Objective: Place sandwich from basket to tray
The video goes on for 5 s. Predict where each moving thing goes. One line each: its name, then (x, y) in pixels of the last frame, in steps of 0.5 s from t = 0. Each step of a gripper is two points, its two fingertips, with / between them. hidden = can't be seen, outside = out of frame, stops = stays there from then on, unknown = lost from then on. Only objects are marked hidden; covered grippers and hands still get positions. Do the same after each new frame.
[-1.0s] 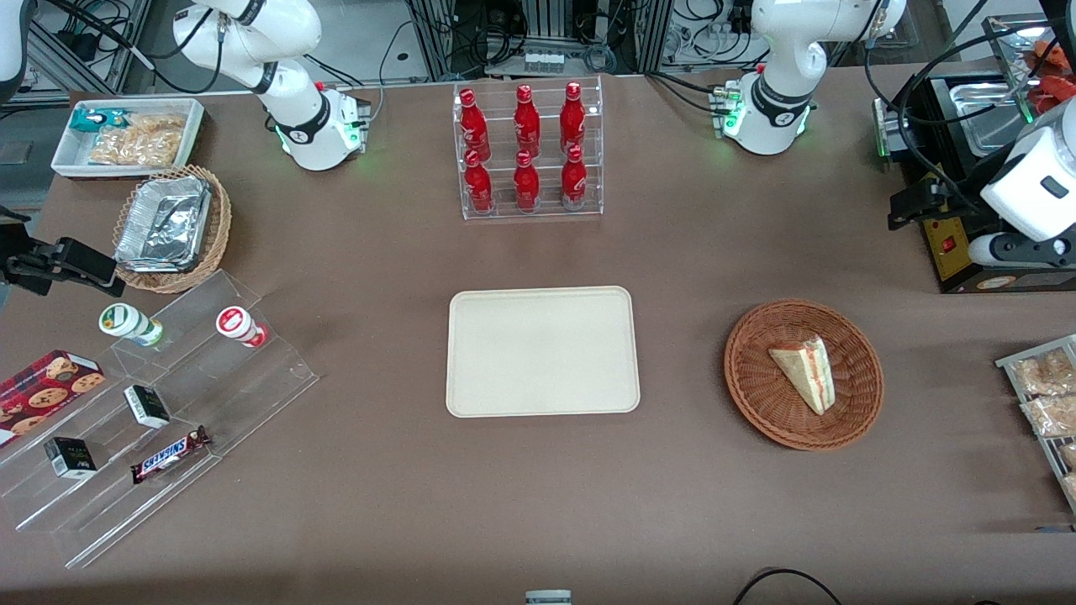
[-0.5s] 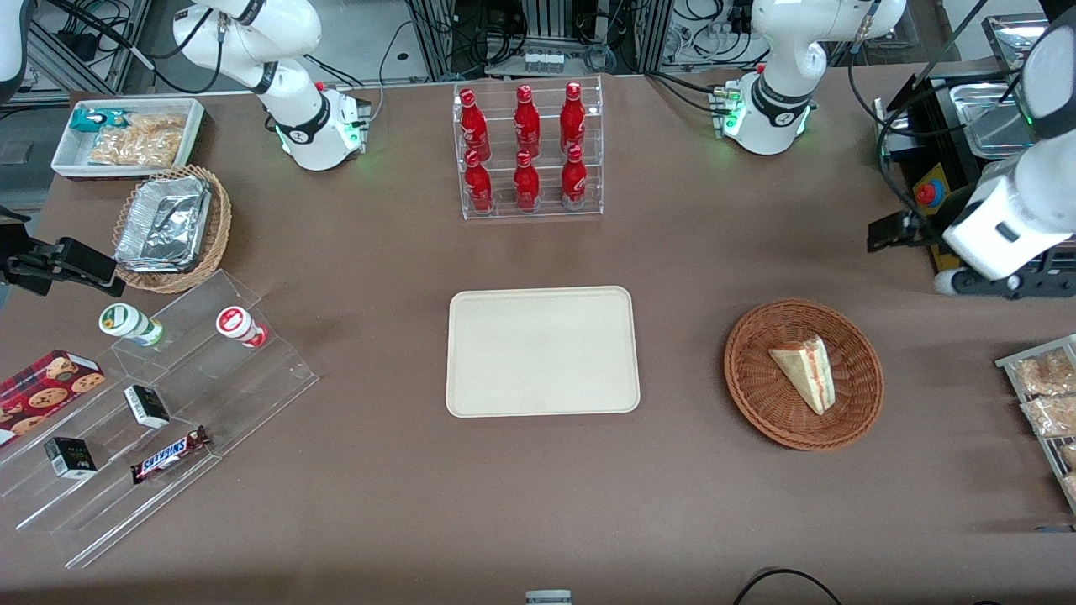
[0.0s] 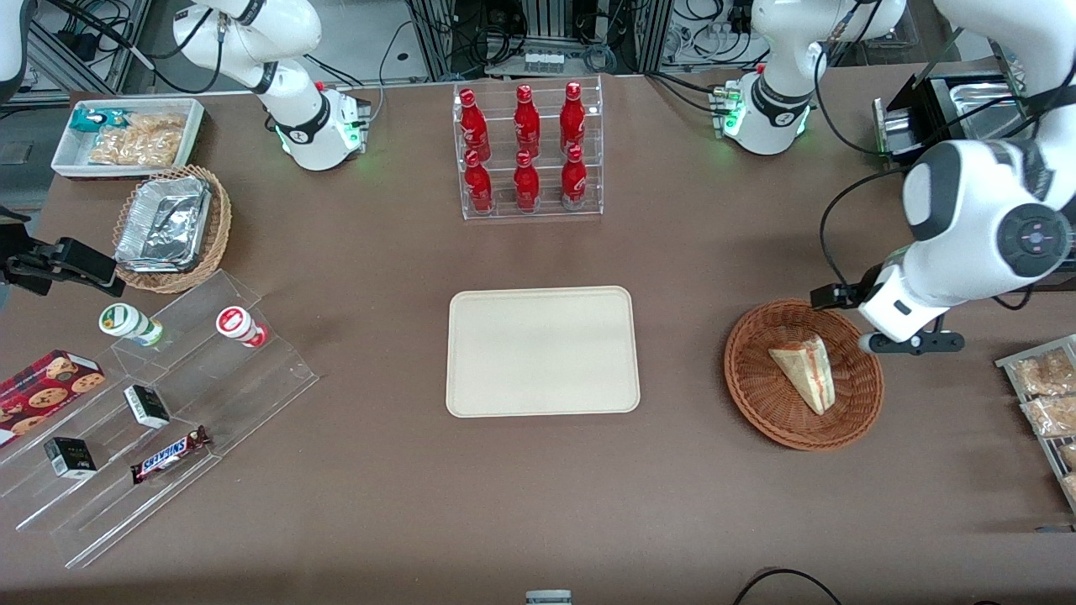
triangular sandwich: (805, 370) (805, 370) (805, 370) (804, 370) (775, 360) (698, 351) (602, 351) (551, 347) (543, 345) stops
gripper: (818, 306)/(870, 305) (797, 336)/(841, 324) (793, 362)/(831, 341) (797, 369)/(816, 355) (794, 348)/(801, 346) (693, 339)/(700, 339) (598, 338)/(605, 338) (549, 331)/(556, 331) (542, 329)/(550, 329) (522, 334)/(559, 332) (598, 338)/(650, 325)

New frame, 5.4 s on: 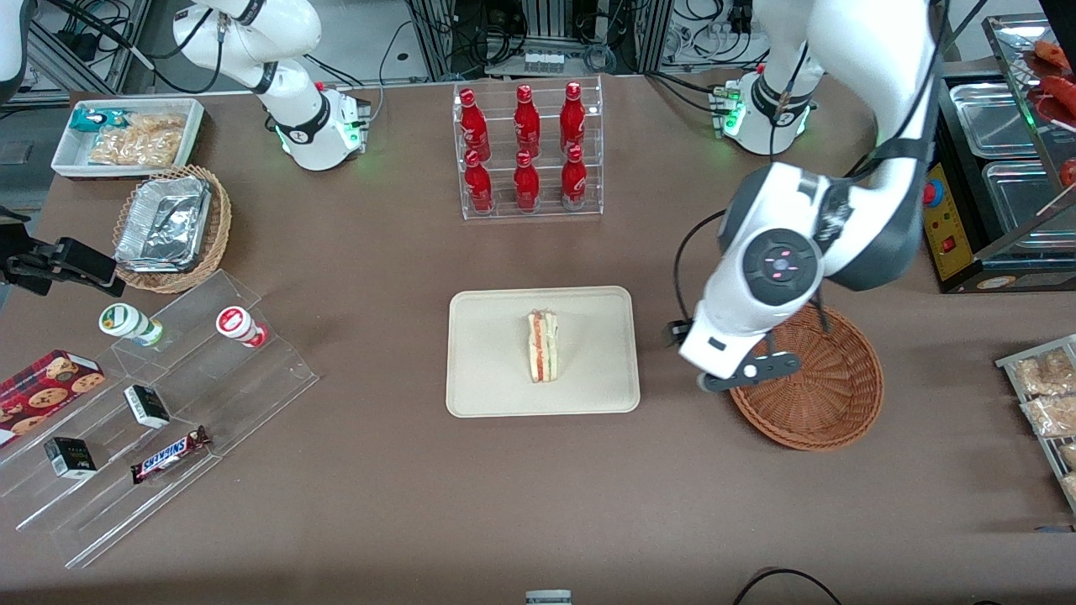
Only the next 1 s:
gripper: (679, 341)/(734, 327) (768, 296)/(827, 287) (862, 237)/(928, 235)

